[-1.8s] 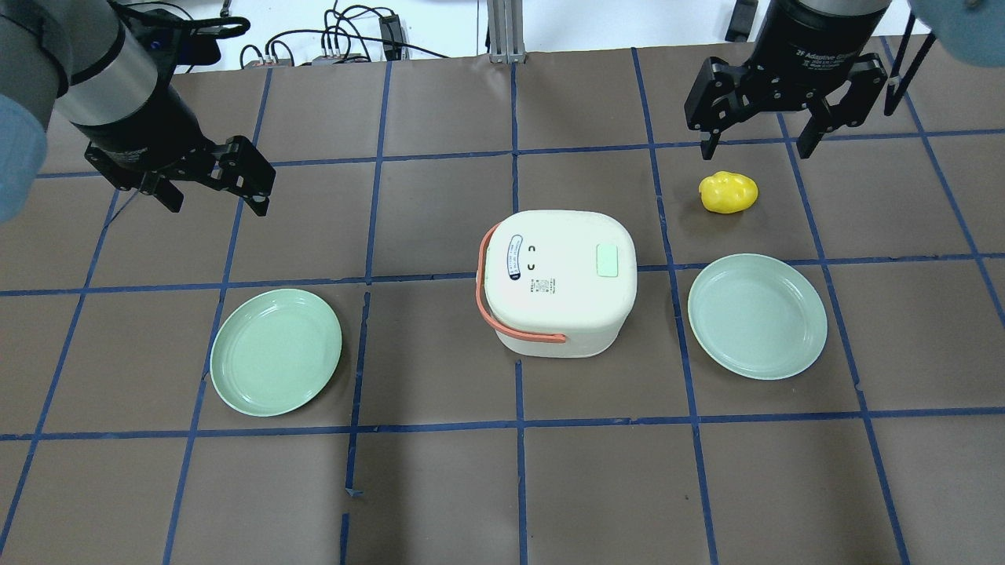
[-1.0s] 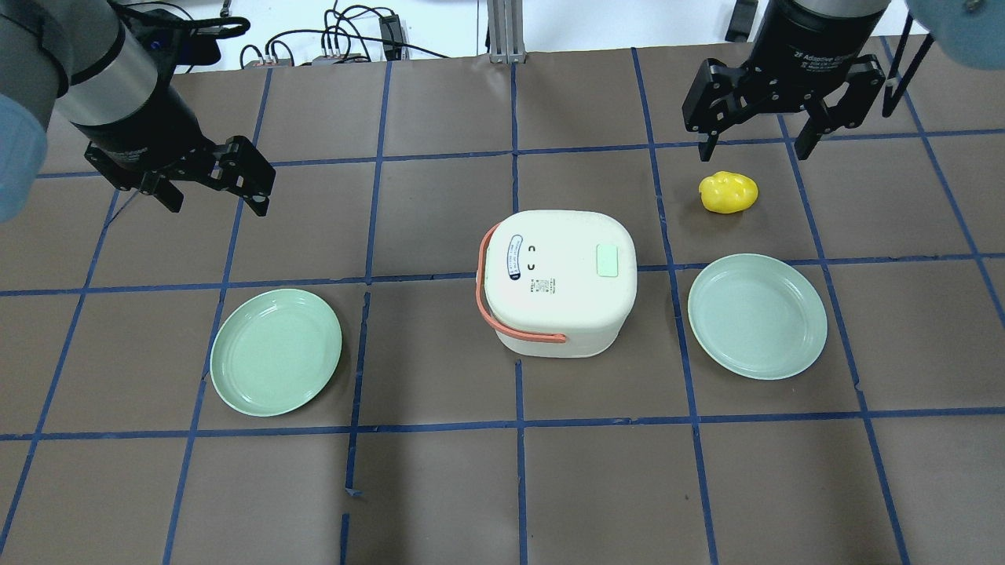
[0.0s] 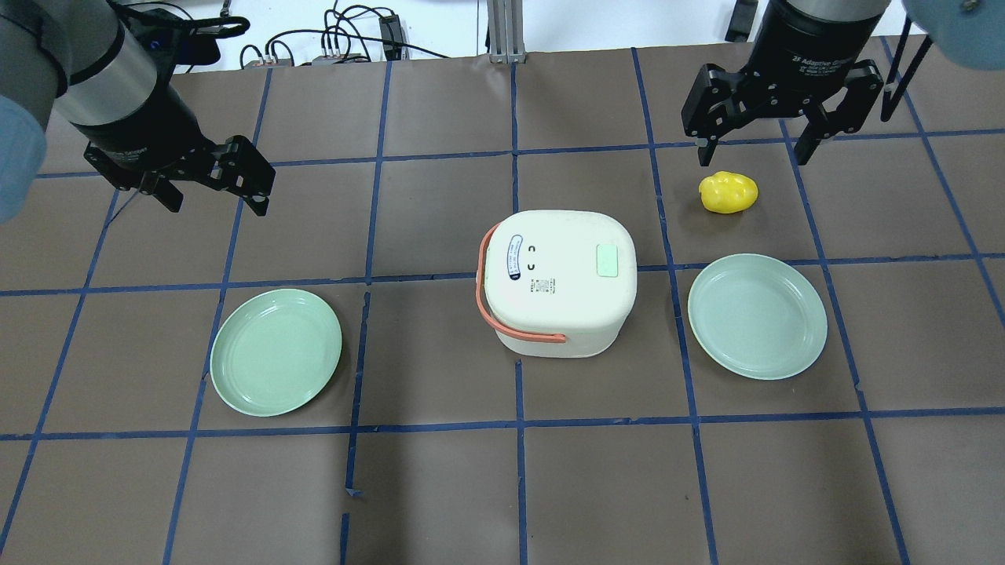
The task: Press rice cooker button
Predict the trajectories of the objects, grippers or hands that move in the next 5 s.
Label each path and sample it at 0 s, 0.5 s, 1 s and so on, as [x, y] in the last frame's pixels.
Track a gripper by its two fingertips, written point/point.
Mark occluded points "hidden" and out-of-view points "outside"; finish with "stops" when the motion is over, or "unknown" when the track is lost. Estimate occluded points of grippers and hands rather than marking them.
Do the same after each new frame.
robot's right gripper: [707, 158]/[796, 157] [706, 158]/[796, 157] [703, 163]/[781, 163] [690, 193]/[694, 193] [644, 225]/[644, 225] [619, 246]/[619, 246] [616, 257]/[616, 257] stops

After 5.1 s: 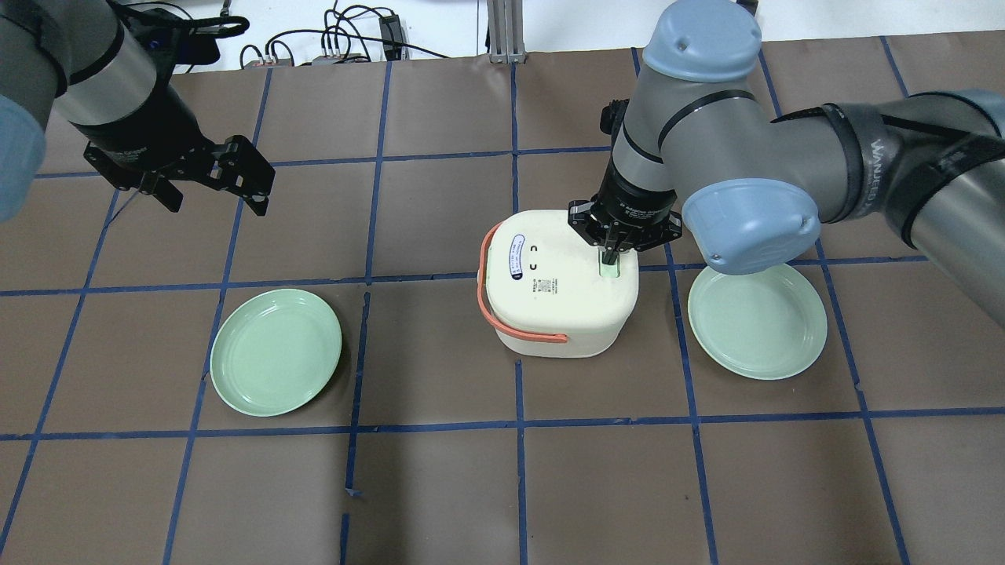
white rice cooker lid: [562, 270] [561, 269] [560, 263] [520, 242] [492, 228] stops
robot's right gripper: [610, 255]/[610, 255] [610, 252]/[610, 252] [612, 236]/[612, 236] [637, 203]/[638, 203] [696, 165]/[704, 165] [763, 161]/[798, 161] [721, 155]/[815, 156] [721, 157]/[815, 159] [725, 162]/[818, 165] stops

